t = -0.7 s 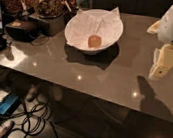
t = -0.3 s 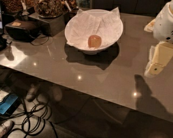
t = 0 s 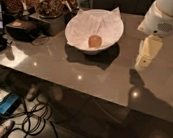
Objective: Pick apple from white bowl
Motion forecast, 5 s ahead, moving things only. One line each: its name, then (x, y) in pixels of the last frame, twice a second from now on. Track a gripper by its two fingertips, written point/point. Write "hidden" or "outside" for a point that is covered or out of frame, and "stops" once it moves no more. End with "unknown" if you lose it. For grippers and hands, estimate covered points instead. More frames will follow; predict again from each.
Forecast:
robot gripper: (139, 69)/(139, 29) (132, 63)/(134, 27) (124, 57)/(129, 24) (116, 50)/(124, 20) (108, 45)/(118, 17) (99, 41)/(113, 17) (96, 39)/(111, 19) (95, 38)/(111, 21) (94, 37)/(111, 24) (93, 39)/(109, 27) (93, 41)/(108, 30)

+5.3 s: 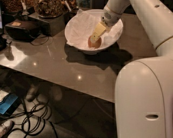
red apple: (95, 42) (95, 42) (95, 42) (95, 42) (95, 42) (95, 41) (94, 41) (93, 39) (94, 38) (92, 35) (90, 32)
robot gripper: (93, 42)/(107, 32) (92, 44)/(106, 35) (91, 46)/(105, 37) (89, 47)/(104, 38) (91, 47)/(102, 40) (91, 47)/(100, 41) (90, 47)/(99, 41) (90, 46)/(99, 40) (91, 45)/(99, 38) (90, 43)/(98, 35) (89, 42)/(96, 33)

